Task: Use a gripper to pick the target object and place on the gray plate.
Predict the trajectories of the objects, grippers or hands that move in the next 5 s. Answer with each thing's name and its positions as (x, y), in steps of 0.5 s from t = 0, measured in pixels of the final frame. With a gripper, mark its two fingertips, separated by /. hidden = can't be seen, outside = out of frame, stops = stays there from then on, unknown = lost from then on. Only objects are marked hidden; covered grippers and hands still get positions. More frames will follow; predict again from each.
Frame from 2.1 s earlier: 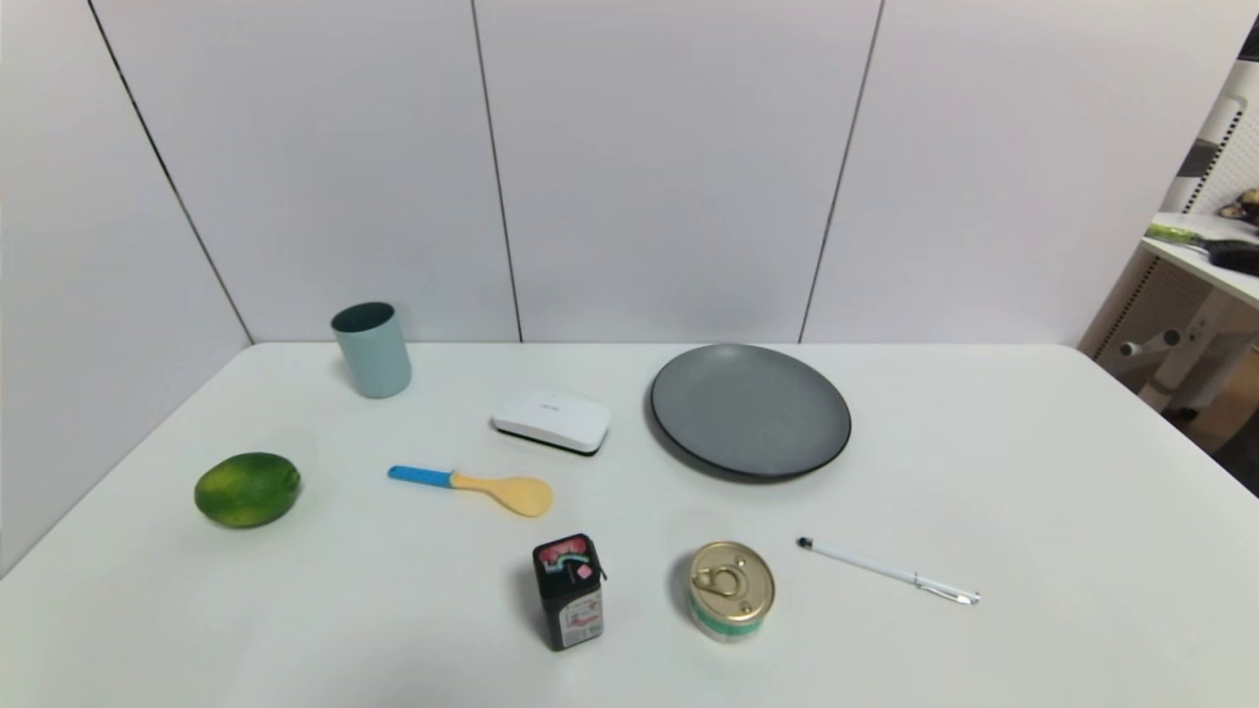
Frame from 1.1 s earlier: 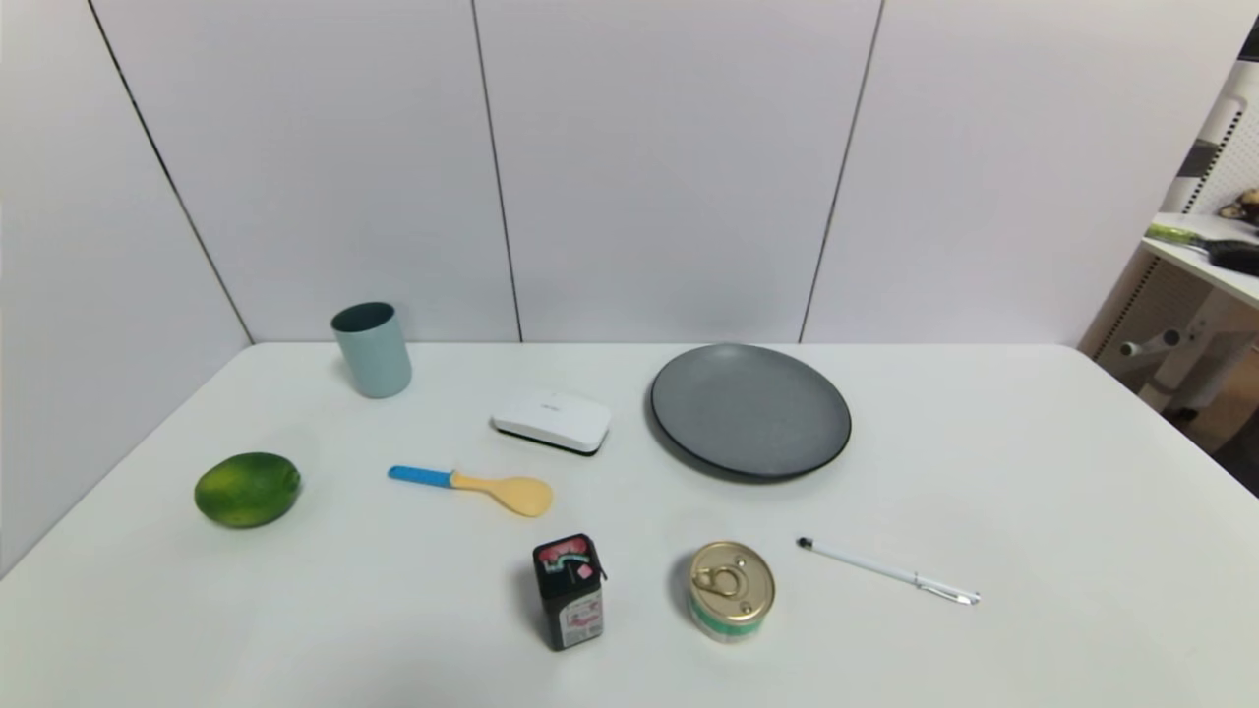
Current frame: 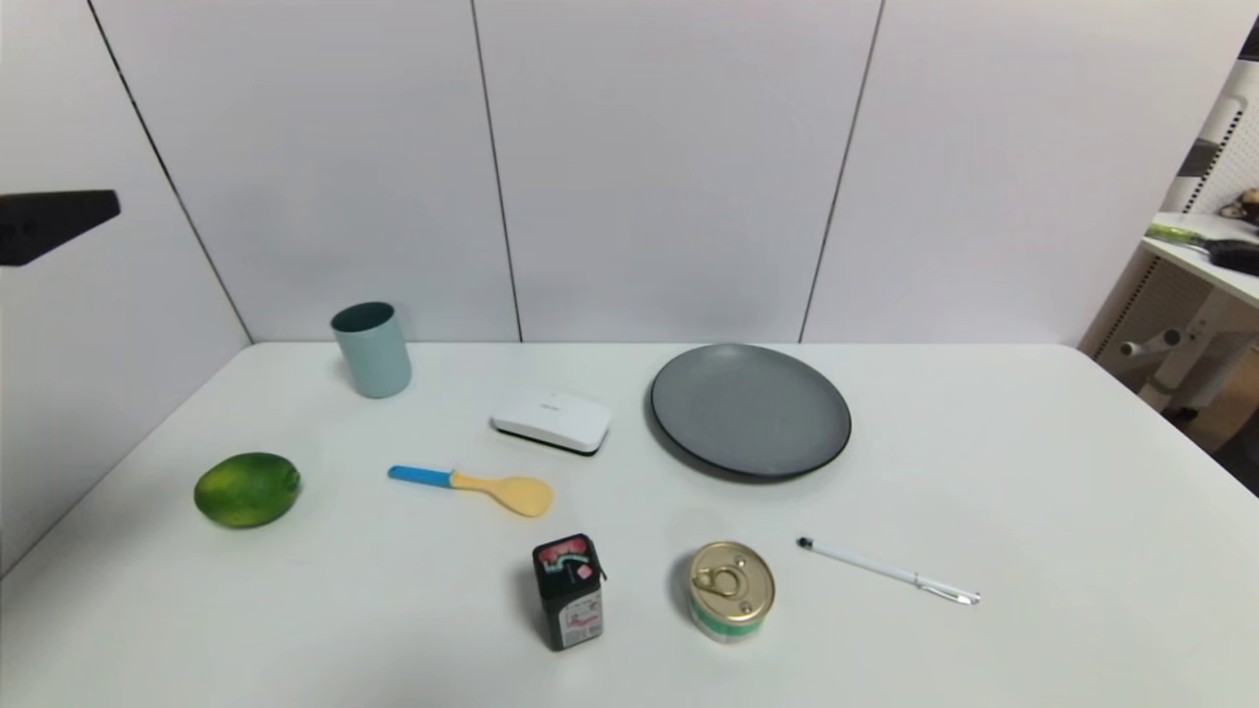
light blue cup: (372, 348) (372, 348) (372, 348) (372, 348) (372, 348) (372, 348) (372, 348) (373, 348) (373, 333) (412, 311) (535, 319)
robot's left gripper: outside/(92, 182) (140, 131)/(256, 142) (252, 212)/(340, 212) (288, 262)/(367, 256) (306, 283)/(381, 278) (327, 297)/(397, 294) (338, 307)/(406, 305) (353, 313)/(401, 312) (353, 312)/(399, 311) (384, 238)/(429, 241) (549, 210)/(593, 219)

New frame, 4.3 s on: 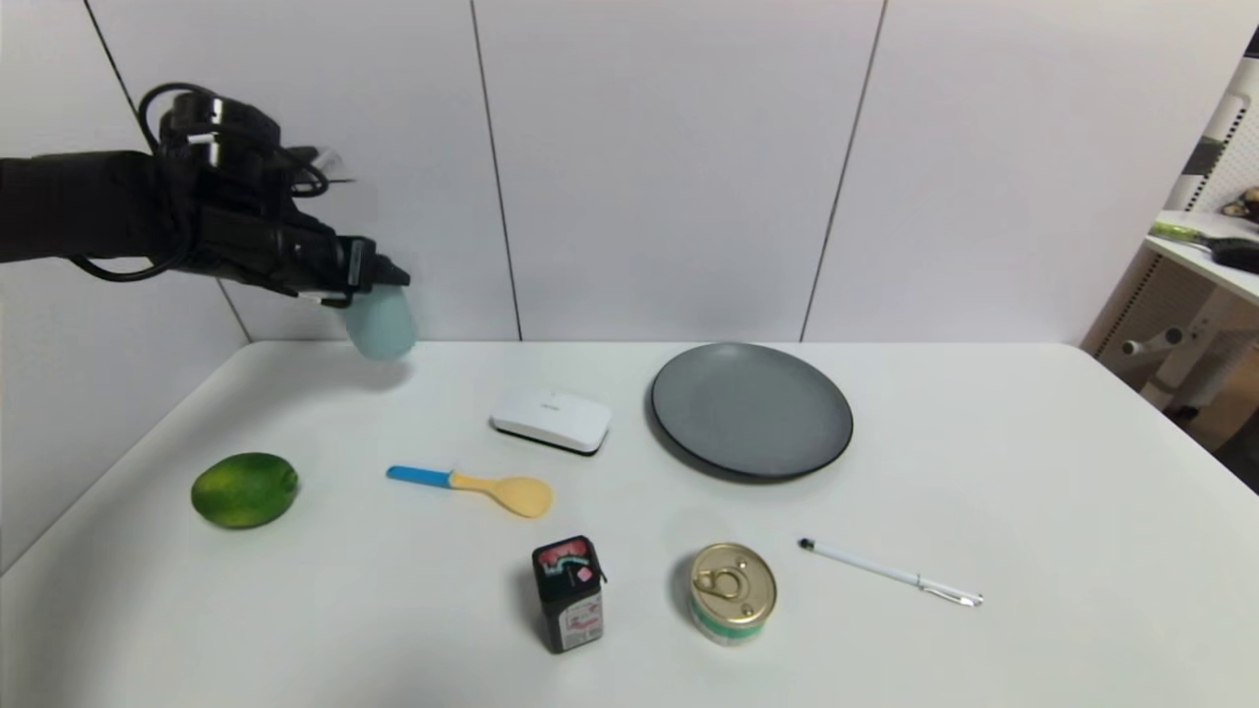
light blue cup: (372, 309) (494, 316) (616, 324) (715, 335) (717, 355) (720, 375) stops
robot's left gripper: (354, 267)/(400, 268) (488, 212)/(531, 218) (644, 236)/(688, 250) (704, 286)/(745, 306) (720, 307)/(763, 330) (714, 307)/(768, 336) (704, 249)/(769, 278) (491, 80)/(593, 108) (112, 96)/(253, 135) (19, 385)/(154, 424) outside/(132, 675)

